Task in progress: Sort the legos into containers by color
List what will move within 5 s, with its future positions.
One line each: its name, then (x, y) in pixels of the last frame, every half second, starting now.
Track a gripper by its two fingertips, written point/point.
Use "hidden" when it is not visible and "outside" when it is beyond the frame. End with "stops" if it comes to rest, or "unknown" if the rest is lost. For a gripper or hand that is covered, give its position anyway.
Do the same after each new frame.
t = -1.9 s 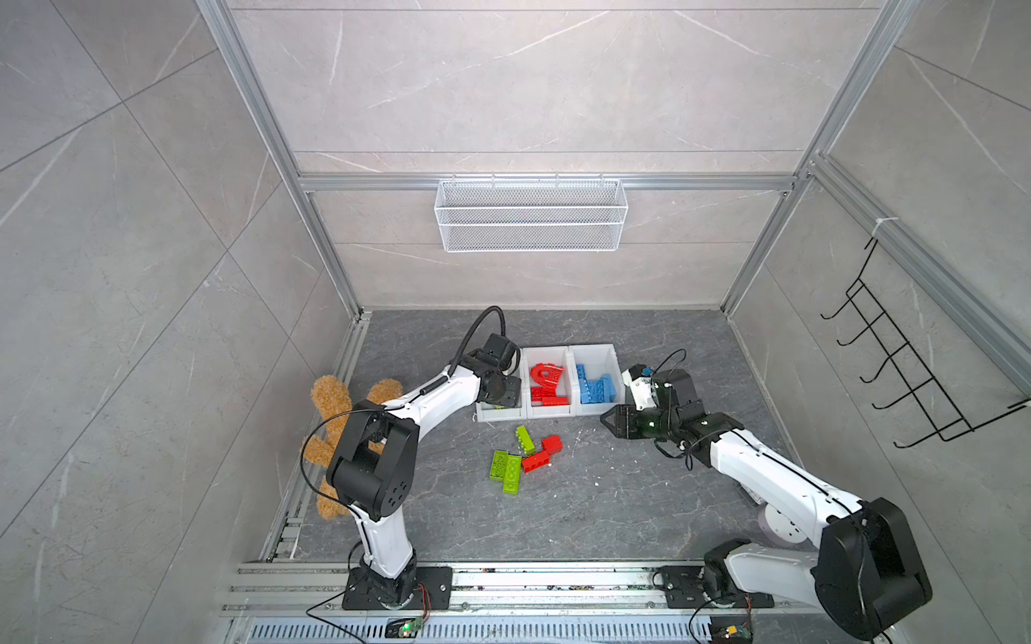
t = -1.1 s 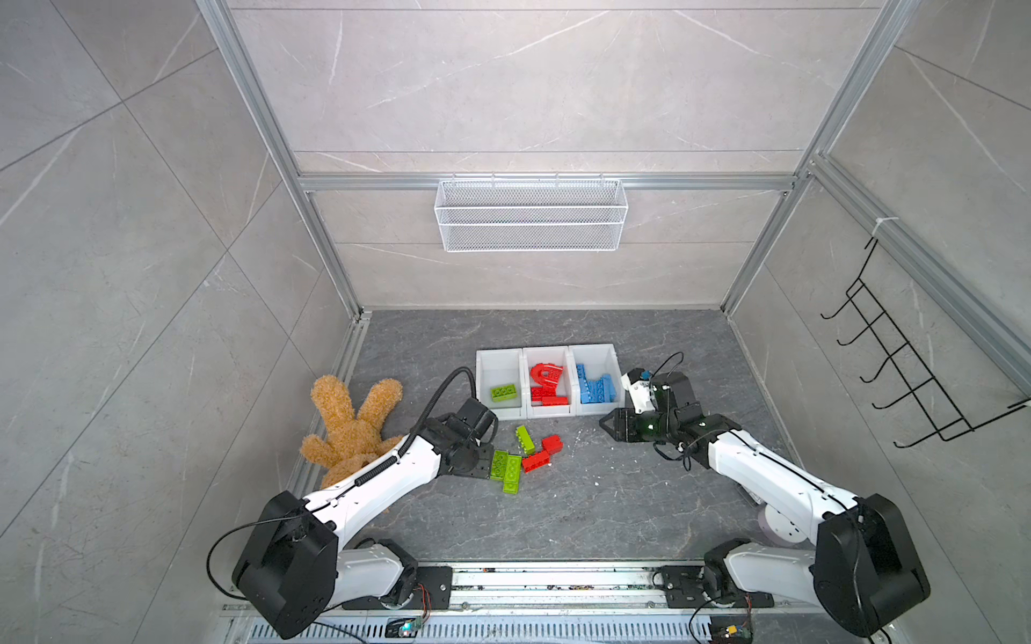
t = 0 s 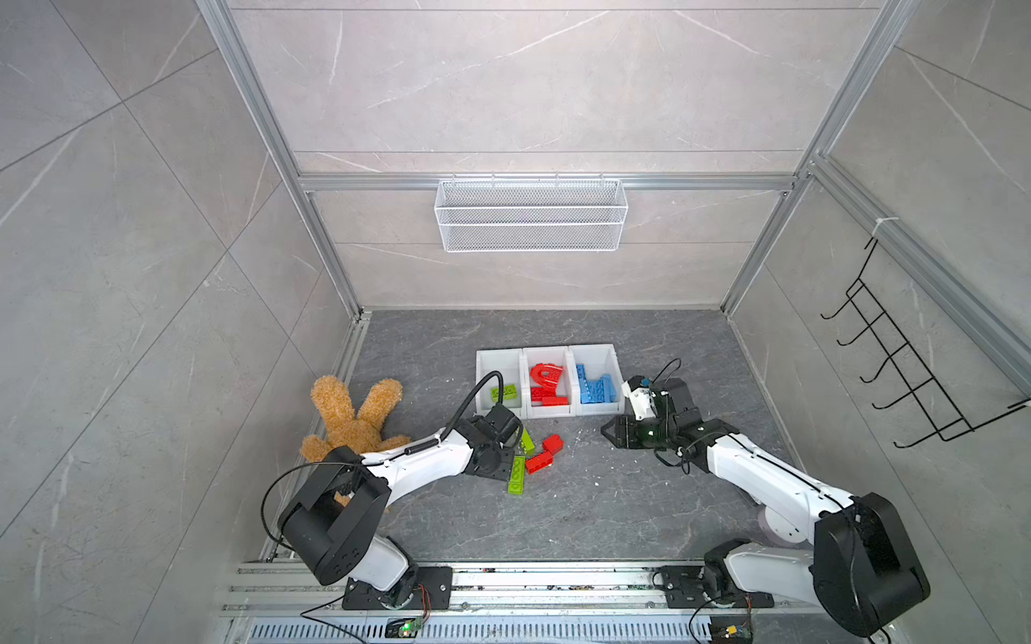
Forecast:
robot's left gripper: (486, 464)/(507, 467) (493, 457)/(500, 458) (488, 449)/(495, 451) (498, 383)/(505, 384) (490, 384)/(514, 388) (498, 439)/(524, 445) (501, 475)/(524, 483) (504, 473)/(523, 479) (510, 470)/(521, 473) (492, 439)/(503, 439) (504, 377)/(514, 378)

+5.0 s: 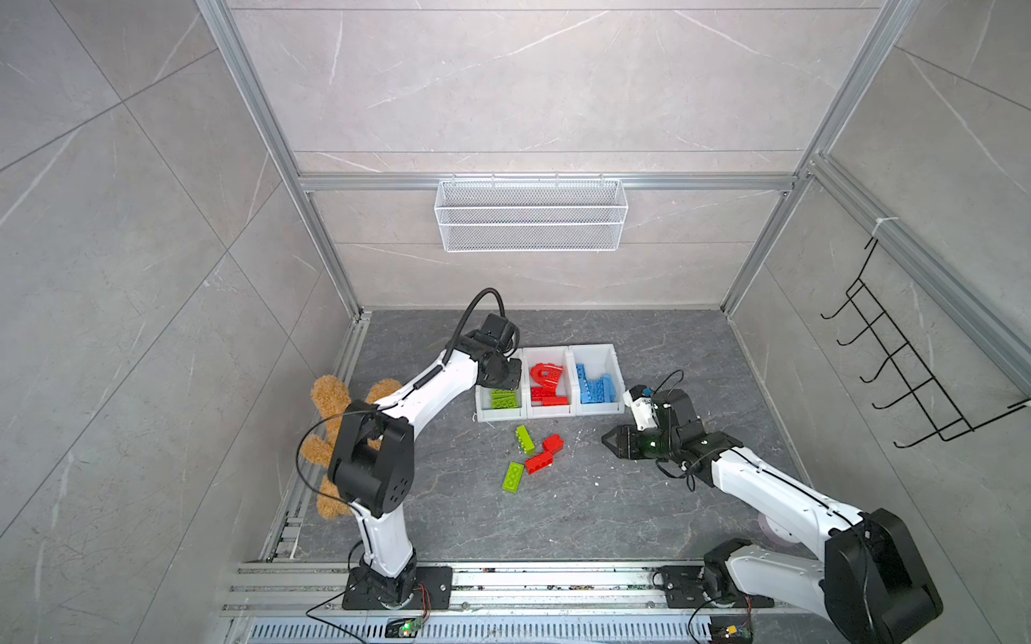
long green lego brick: (512, 477) (512, 477) (512, 477) (513, 477) (517, 481) (510, 463) (503, 400) (504, 393) hidden hidden hidden
robot's left gripper: (504, 377)/(515, 378) (489, 379)/(516, 384) (490, 436)/(518, 449) (502, 470)/(528, 483) (513, 472)/(531, 478) (508, 459)/(519, 462) (500, 374)/(510, 375) (493, 380)/(518, 385) (499, 409)/(528, 412) (513, 430)/(538, 432) (521, 430)/(529, 431)

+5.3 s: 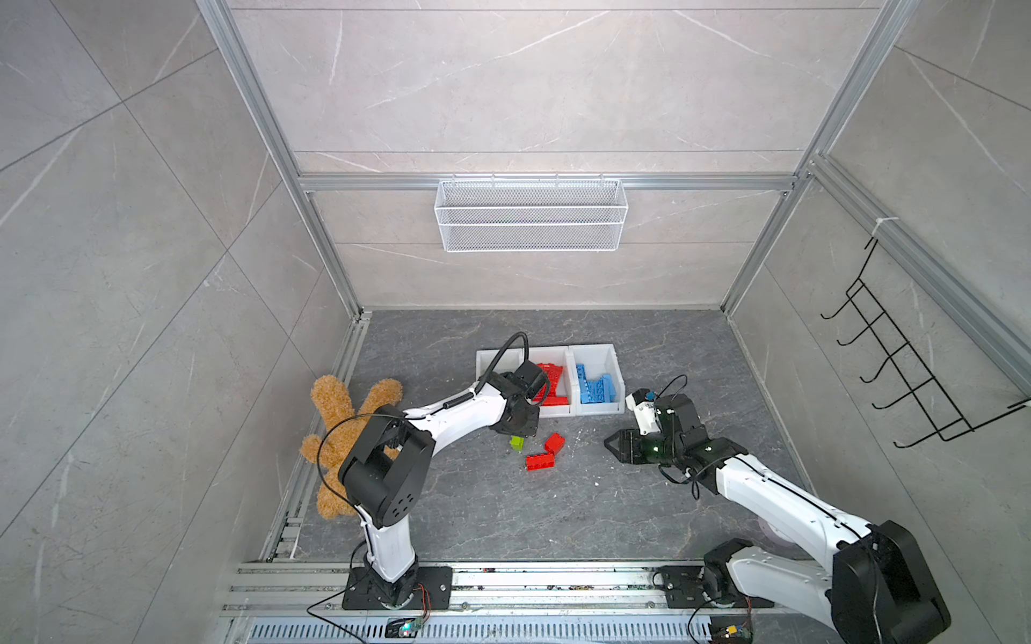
narrow green lego brick: (517, 436) (488, 385) stops
small red lego brick: (554, 443) (554, 443) hidden hidden hidden hidden (546, 383) hidden (551, 375) stops
long red lego brick: (540, 460) (540, 460) (540, 460) (540, 460) (540, 460) (540, 460) (540, 460) (540, 460) hidden hidden (549, 394)
robot's left gripper: (516, 426)/(524, 427) (486, 368)/(494, 368) (483, 365)/(512, 368) (450, 378)/(487, 379) (449, 402)/(485, 402) (446, 401)/(482, 400) (440, 403)/(477, 402) stops
robot's right gripper: (605, 443)/(621, 443) (564, 449)/(583, 442) (550, 444)/(570, 434) (542, 444)/(562, 434) (545, 446)/(561, 438) (538, 419)/(555, 411) (532, 372)/(553, 365) (534, 435)/(554, 419) (532, 474)/(546, 450) (534, 471)/(541, 455) (538, 434)/(546, 425)

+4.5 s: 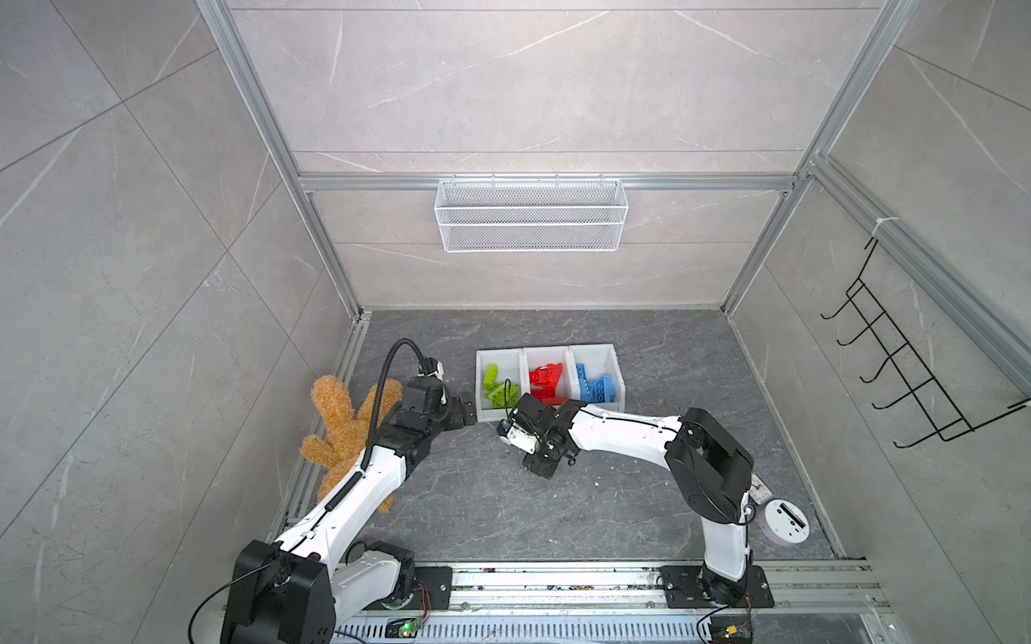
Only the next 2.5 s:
robot's left gripper: (434, 404)/(472, 398) (434, 404)/(471, 398) (429, 404)/(467, 398) (397, 405)/(438, 398) (373, 414)/(412, 405) (379, 407)/(417, 400)
robot's right gripper: (534, 470)/(541, 455) (539, 426)/(547, 418) (550, 380)/(563, 374) (607, 373)/(637, 369) (666, 402)/(706, 409) (662, 393)/(703, 399)

